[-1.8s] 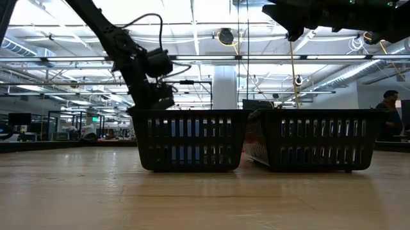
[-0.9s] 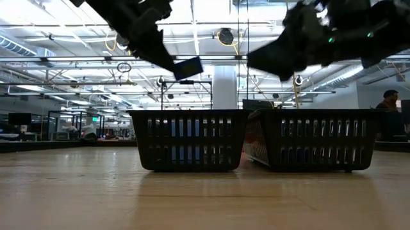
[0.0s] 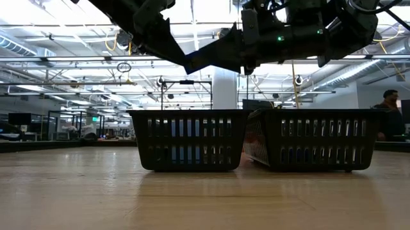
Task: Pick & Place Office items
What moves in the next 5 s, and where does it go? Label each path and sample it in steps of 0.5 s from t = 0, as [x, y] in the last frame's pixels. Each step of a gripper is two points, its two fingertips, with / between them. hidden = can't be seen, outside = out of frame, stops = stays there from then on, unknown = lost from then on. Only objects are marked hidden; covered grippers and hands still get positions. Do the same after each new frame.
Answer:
small blue box: [199, 60] [201, 56] [241, 52] [281, 47] [301, 85] [274, 76] [241, 43] [239, 58] [250, 21] [257, 3] hidden
robot's left gripper: [187, 62]/[188, 61] [189, 58]/[191, 56] [183, 25]/[185, 17] [157, 39]/[161, 29] [156, 47]/[159, 35] stops
robot's right gripper: [200, 60]/[205, 66] [202, 63]/[202, 64] [211, 55]/[211, 57] [283, 57]/[279, 62] [303, 99]/[299, 102] [281, 91]/[278, 93] [242, 52]/[243, 53] [240, 65]/[241, 66] [248, 28]/[245, 32] [259, 13]/[254, 18] [253, 9]/[249, 14]

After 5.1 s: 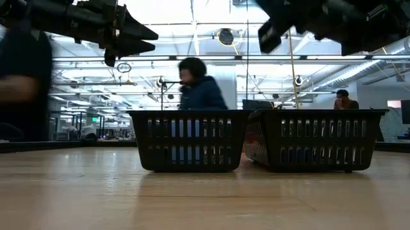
small blue box: hidden hidden hidden hidden [277, 82] [295, 115] [313, 149] [316, 155] stops
robot's left gripper: [156, 46]/[159, 36] [156, 47]/[159, 35] [156, 46]/[159, 35] [156, 46]/[159, 36] [156, 47]/[159, 34] [156, 47]/[159, 34] [156, 47]/[159, 34] [156, 45]/[160, 32] [159, 62]/[167, 50] [156, 116]/[171, 119] [148, 144]/[161, 148]
robot's right gripper: outside outside outside outside [278, 94]/[276, 97] [279, 114]/[275, 118] [282, 46]/[271, 64] outside/[272, 5] [284, 13]/[277, 26] [284, 17]/[277, 29] [284, 17]/[277, 29]

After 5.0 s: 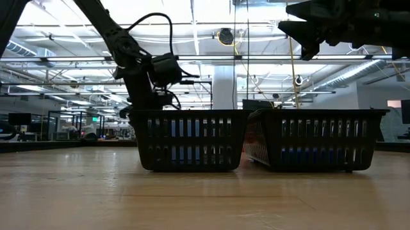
small black box with label: hidden hidden hidden hidden hidden hidden hidden [206, 68] [214, 67] [221, 66] [223, 65]
robot's left gripper: [148, 144]/[161, 148] [152, 137]/[164, 134] [159, 132]/[163, 136] [159, 136]/[160, 139] [156, 157]/[158, 159] [156, 158]/[157, 160] [160, 126]/[160, 131] [190, 75]/[191, 82] [219, 64]/[219, 73] [221, 62]/[221, 70] [222, 59]/[224, 69]
robot's right gripper: [284, 17]/[277, 29] [284, 19]/[277, 31] [284, 23]/[277, 34] [284, 23]/[277, 34] [284, 23]/[277, 34] [284, 23]/[277, 35] [283, 24]/[277, 36] [262, 51]/[261, 62] [233, 66]/[235, 76] [227, 62]/[229, 73] [227, 67]/[228, 71]

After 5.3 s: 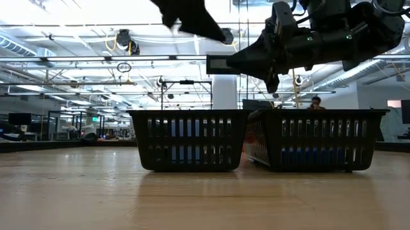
small black box with label: [224, 65] [233, 43] [252, 69] [270, 95] [288, 121] hidden hidden hidden hidden hidden hidden
robot's left gripper: [220, 30]/[225, 37] [182, 28]/[181, 16] [161, 33]/[160, 17] [161, 33]/[161, 18] [161, 34]/[161, 17] [161, 34]/[161, 17] [183, 70]/[193, 56] [198, 78]/[210, 69] stops
robot's right gripper: [228, 69]/[228, 72] [240, 49]/[239, 53] [274, 90]/[271, 93] [287, 112]/[284, 115] [285, 109]/[279, 114] [263, 81]/[256, 91] [236, 63]/[235, 72] [248, 110]/[256, 112] [243, 143]/[254, 142] [230, 156]/[241, 155] [240, 152]/[248, 151]

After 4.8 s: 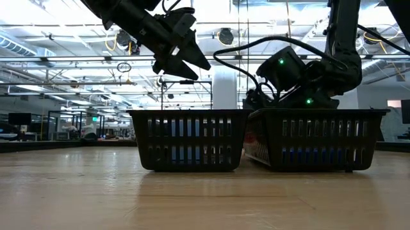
red plastic case: [246, 146] [246, 146] [246, 146] [245, 145] [237, 132] [225, 102] [225, 95] [225, 93] [225, 94] [224, 93] [246, 146]
black slotted basket: [190, 140] [190, 140] [190, 140] [190, 140] [190, 140] [190, 140] [190, 140] [190, 140] [190, 140] [189, 140] [181, 140]
robot's left gripper: [199, 77]/[210, 68] [198, 78]/[210, 69] [198, 79]/[210, 69] [198, 79]/[210, 69] [195, 83]/[207, 73] [203, 64]/[210, 46] [221, 94]/[223, 85] [232, 87]/[234, 72] [231, 85]/[232, 79] [225, 74]/[225, 70] [205, 45]/[205, 44]
robot's right gripper: [235, 152]/[244, 151] [241, 153]/[251, 151] [233, 150]/[249, 150] [230, 149]/[241, 150] [226, 145]/[230, 144] [223, 109]/[224, 112] [225, 102]/[224, 106] [227, 104]/[225, 109] [227, 105]/[226, 109] [225, 101]/[224, 106] [227, 95]/[225, 108]

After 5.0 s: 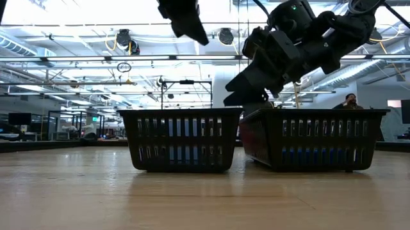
small blue box: [316, 155] [316, 155] [318, 153] [356, 157] stops
red plastic case: [246, 146] [246, 146] [246, 146] hidden hidden [234, 75] [232, 55] [218, 46] [200, 42] [183, 49] [170, 68]
black slotted basket: [311, 140] [311, 140] [313, 137] [337, 140] stops
robot's left gripper: [206, 44]/[206, 44] [201, 50]/[201, 49] [200, 52]/[201, 52] [200, 52]/[201, 52] [200, 55]/[201, 54] [209, 58]/[218, 50] [224, 57]/[237, 43] [227, 55]/[237, 44] [220, 44]/[225, 39] [173, 33]/[171, 25] [173, 81]/[166, 79]
robot's right gripper: [227, 95]/[225, 108] [222, 116]/[228, 121] [211, 150]/[214, 149] [218, 161]/[220, 159] [232, 123]/[234, 118] [240, 95]/[244, 88] [235, 70]/[240, 63] [237, 66]/[243, 59] [240, 66]/[250, 59] [252, 35]/[261, 37] [262, 40]/[270, 45]

